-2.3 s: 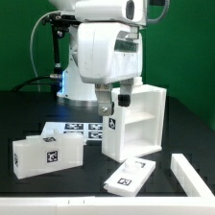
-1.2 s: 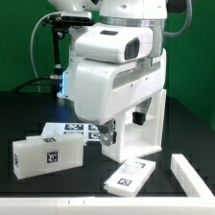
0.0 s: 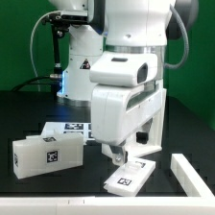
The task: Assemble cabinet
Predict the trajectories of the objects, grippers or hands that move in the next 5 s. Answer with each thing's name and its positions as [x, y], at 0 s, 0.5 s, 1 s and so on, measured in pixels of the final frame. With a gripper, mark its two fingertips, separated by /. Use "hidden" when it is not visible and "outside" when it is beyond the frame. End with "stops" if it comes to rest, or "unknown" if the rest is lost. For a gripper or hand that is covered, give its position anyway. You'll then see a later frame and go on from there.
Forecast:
white cabinet door with handle: [130, 176] [130, 176] [120, 166] [104, 149] [87, 132] [74, 131] [40, 113] [34, 112] [20, 123] [6, 133] [6, 142]
gripper: [121, 163]/[139, 145] [116, 174]/[136, 154] [120, 181]/[135, 165] [124, 168]/[126, 167] [90, 121]/[92, 120] [87, 130]/[89, 129] [42, 101]/[44, 100] [33, 100]/[34, 99] [9, 106]/[11, 105] [5, 123]/[5, 122] [4, 132]/[5, 131]

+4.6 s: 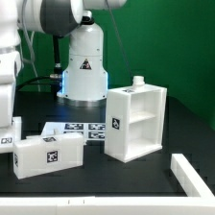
white cabinet door with handle: [7, 135] [6, 142] [6, 145] stops
white cabinet body with shelf: [135, 122] [135, 122] [135, 122] [135, 122] [135, 122] [137, 122] [143, 123] [192, 130] [207, 132] stops
gripper: [7, 127]/[7, 125] [5, 132]/[5, 131] outside/[4, 109] [17, 104]/[29, 91] [27, 90]/[49, 81] [64, 101]/[90, 94] [77, 100]/[106, 95] [157, 119]/[182, 113] [158, 119]/[184, 113] [158, 119]/[184, 113] [166, 120]/[191, 113]

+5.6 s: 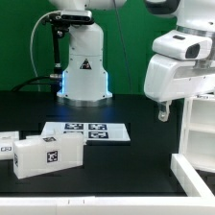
gripper: [166, 120]/[191, 113] [155, 98]/[180, 93] [136, 68]/[166, 66] [142, 67]/[174, 65] [145, 83]/[186, 79] [152, 82]/[195, 79] [139, 98]/[187, 103] [144, 106]/[193, 112] [163, 114]/[210, 120] [166, 116]/[210, 125] [166, 113]/[209, 123]

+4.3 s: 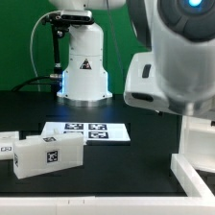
white cabinet body with shelf: [208, 132] [208, 132] [208, 132] [208, 132] [208, 132] [208, 132] [208, 132] [205, 132] [204, 128] [184, 106] [174, 112]
gripper: [165, 115]/[211, 123] [166, 117]/[210, 125] [164, 114]/[205, 125] [167, 112]/[207, 122] [166, 111]/[207, 121] [162, 113]/[203, 120] [168, 116]/[195, 121] [179, 119]/[183, 120] [179, 116]/[181, 116] [155, 96]/[157, 96] [158, 101]/[159, 101]

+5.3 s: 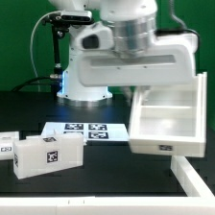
white cabinet body with shelf: [168, 116] [165, 119] [158, 135] [150, 154] [147, 168] [152, 174] stops
gripper: [137, 105]/[139, 105] [131, 107]/[132, 107] [92, 128]/[94, 128] [95, 136]/[97, 136] [107, 171]/[109, 171] [110, 173]/[113, 173] [93, 174]/[133, 173] [88, 135]/[137, 132] [71, 115]/[120, 112] [58, 114]/[105, 110] [49, 114]/[94, 109]

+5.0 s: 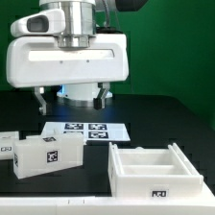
white cabinet door with handle: [5, 145] [5, 145] [5, 145] [5, 145] [5, 145] [5, 145] [5, 141] [11, 125] [53, 115] [75, 118] [93, 120]
gripper: [49, 114]/[94, 109] [27, 124]/[62, 114] [27, 127]/[55, 115] [11, 133]/[25, 118] [8, 139]/[5, 123] [5, 145]/[4, 128] [4, 139]/[5, 134] [1, 118]/[3, 117] [53, 106]/[56, 106] [53, 107]/[56, 107] [101, 112]/[103, 113]

